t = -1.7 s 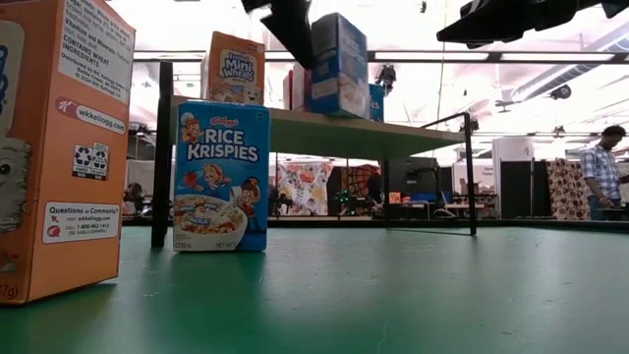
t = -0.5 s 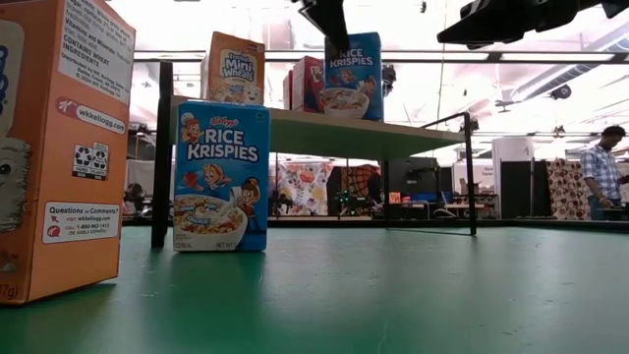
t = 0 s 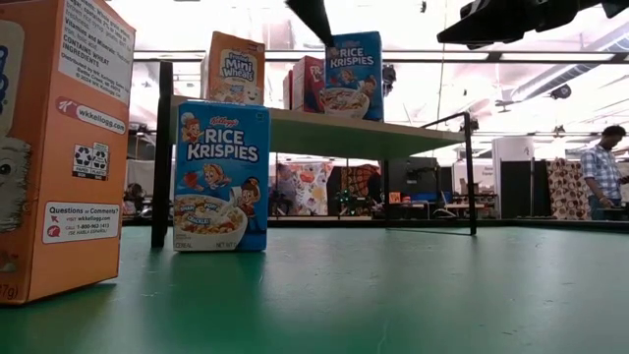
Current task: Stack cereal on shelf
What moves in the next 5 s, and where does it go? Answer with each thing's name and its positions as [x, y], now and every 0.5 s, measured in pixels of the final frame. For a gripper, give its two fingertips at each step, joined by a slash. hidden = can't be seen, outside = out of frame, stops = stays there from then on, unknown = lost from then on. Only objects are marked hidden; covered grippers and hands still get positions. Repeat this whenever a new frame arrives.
blue Rice Krispies box: [354, 77] [361, 77] [371, 78] [379, 80] [380, 81] [380, 81] [379, 81] [382, 80] stops
robot's left gripper: [330, 43]/[330, 43] [316, 53]/[316, 53] [341, 49]/[341, 49] [350, 53]/[350, 53] [335, 29]/[335, 29] [304, 1]/[304, 1] [276, 6]/[276, 6] [271, 13]/[271, 13] [269, 33]/[269, 33] [264, 11]/[264, 11] [255, 9]/[255, 9]
robot's right gripper: [438, 36]/[438, 36] [438, 36]/[438, 36] [438, 36]/[438, 36] [437, 35]/[437, 35] [403, 25]/[403, 25] [381, 46]/[381, 46] [386, 60]/[386, 60] [391, 50]/[391, 50] [404, 4]/[404, 4] outside outside

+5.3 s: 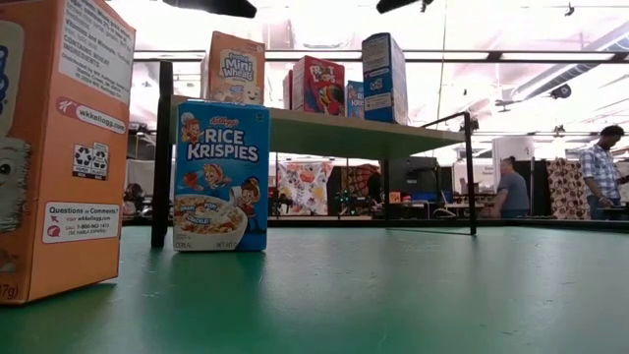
blue Rice Krispies box: [384, 80] [385, 82] [387, 86] [387, 86] [386, 86] [381, 87] [372, 90] stops
robot's left gripper: [254, 10]/[254, 10] [252, 20]/[252, 20] [251, 21]/[251, 21] [232, 1]/[232, 1] outside stops
robot's right gripper: [378, 10]/[378, 10] [371, 35]/[371, 35] [366, 48]/[366, 48] [387, 26]/[387, 26] [399, 65]/[399, 65] [391, 96]/[391, 96] [386, 108]/[386, 108] [360, 66]/[360, 66] [361, 78]/[361, 78] [350, 58]/[350, 58] [367, 53]/[367, 53]

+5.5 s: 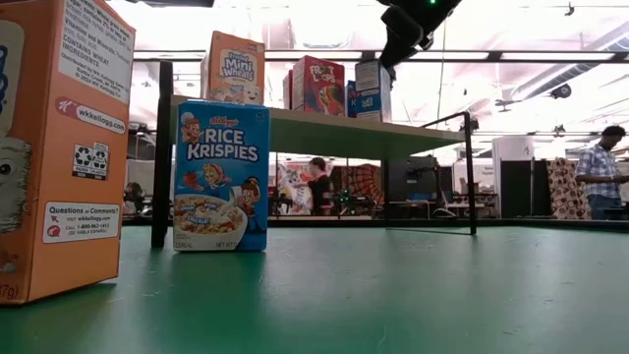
robot's right gripper: [375, 74]/[375, 74] [383, 75]/[383, 75] [379, 64]/[379, 64] [350, 38]/[350, 38] [351, 64]/[351, 64] [354, 65]/[354, 65] [355, 56]/[355, 56] [387, 54]/[387, 54] [398, 91]/[398, 91] [387, 93]/[387, 93] [380, 89]/[380, 89]

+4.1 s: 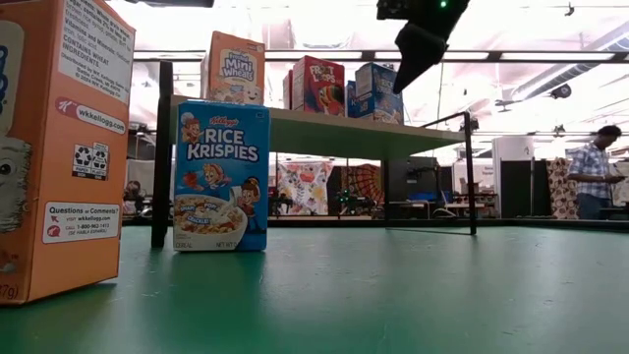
robot's left gripper: [212, 0]/[212, 0] [212, 0]/[212, 0] [212, 0]/[212, 0] [212, 0]/[212, 0] [212, 0]/[212, 0] [212, 0]/[212, 0] [212, 0]/[212, 0] [210, 1]/[210, 1] outside outside outside
robot's right gripper: [396, 94]/[396, 94] [385, 92]/[385, 92] [380, 89]/[380, 89] [385, 104]/[385, 104] [380, 118]/[380, 118] [379, 120]/[379, 120] [380, 119]/[380, 119] [376, 48]/[376, 48] outside [334, 18]/[334, 18] [280, 45]/[282, 50]

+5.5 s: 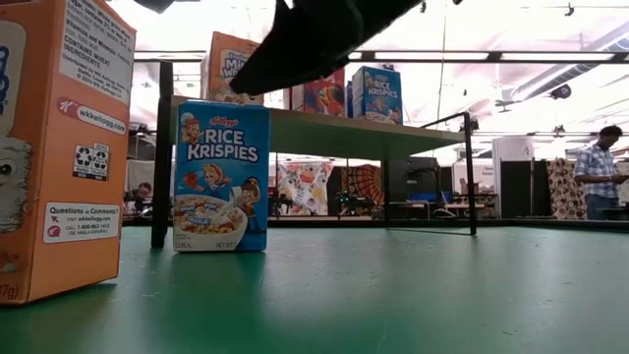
blue Rice Krispies box: [221, 177] [221, 177] [220, 177] [258, 141] [327, 75] [379, 46] [392, 71] [394, 85] stops
robot's right gripper: [235, 87]/[248, 92] [234, 124]/[248, 123] [230, 123]/[239, 126] [241, 123]/[245, 126] [327, 24]/[323, 35] [388, 1]/[382, 8] [400, 55]/[394, 59] [399, 62]/[394, 67] [398, 64]/[394, 68] [396, 53]/[389, 62] [377, 1]/[375, 13]

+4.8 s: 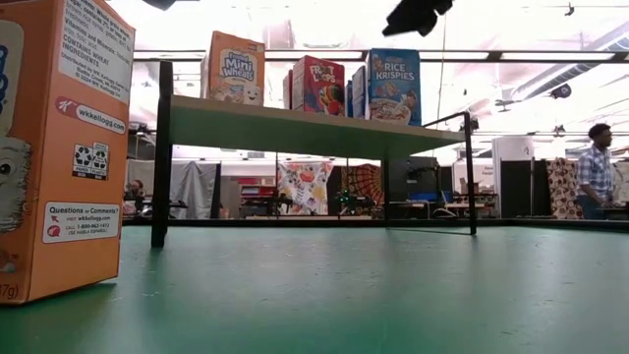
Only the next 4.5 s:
robot's right gripper: [387, 23]/[383, 35] [363, 3]/[363, 6] [363, 41]/[363, 41] [371, 48]/[371, 48] [383, 40]/[383, 40] [415, 49]/[415, 49] [416, 56]/[416, 56] [416, 57]/[416, 57] [377, 30]/[377, 30] [368, 52]/[368, 52]

